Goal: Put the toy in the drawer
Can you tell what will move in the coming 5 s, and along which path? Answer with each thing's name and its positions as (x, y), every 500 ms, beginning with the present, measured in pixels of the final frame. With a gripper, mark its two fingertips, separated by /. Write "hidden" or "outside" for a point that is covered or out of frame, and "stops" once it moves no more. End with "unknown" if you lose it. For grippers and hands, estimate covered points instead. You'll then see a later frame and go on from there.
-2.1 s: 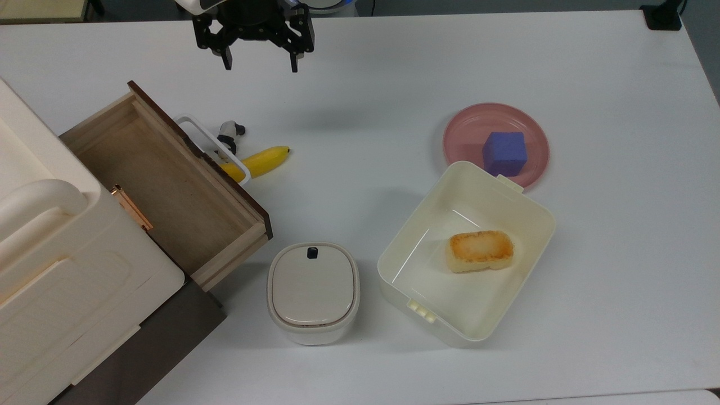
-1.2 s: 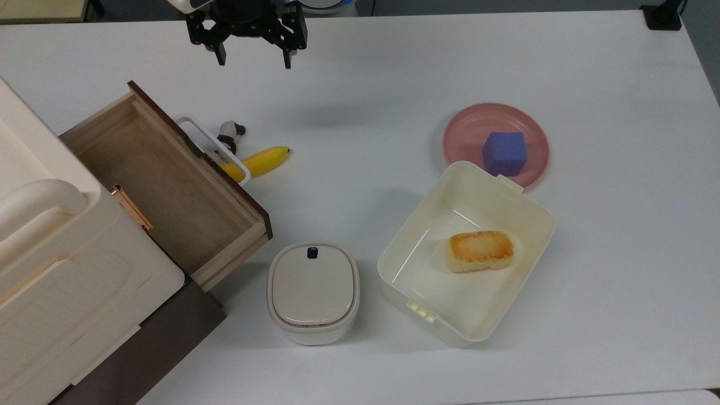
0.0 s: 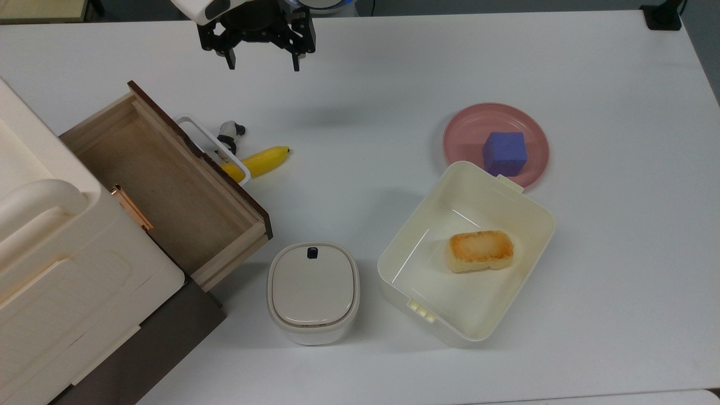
panda toy: (227, 141) (227, 141) (227, 141) (227, 141) (227, 141) (227, 141) (227, 141) (237, 137) (263, 110) (271, 95) (234, 145)
gripper: (235, 65)/(294, 66) (236, 66)/(295, 67) (240, 67)/(298, 63) (232, 91)/(283, 87) (201, 109)/(251, 110) (209, 117)/(254, 120) (222, 130)/(243, 131) (229, 126)/(249, 127) (254, 94)/(275, 93) (264, 79)/(288, 77) (232, 126)/(257, 127)

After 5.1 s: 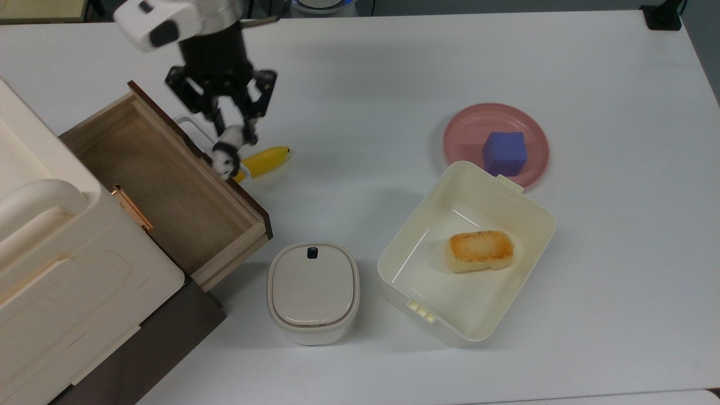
panda toy: (228, 152) (186, 172) (163, 195) (170, 205) stops
gripper: (224, 133)/(250, 134) (183, 155)/(208, 159) (164, 177)/(187, 183) (169, 188)/(191, 194) (156, 187)/(198, 198) (148, 182)/(202, 197) (152, 161)/(206, 177) (179, 112)/(236, 124) (242, 62)/(305, 68) (256, 59)/(319, 65) (257, 62)/(319, 64)

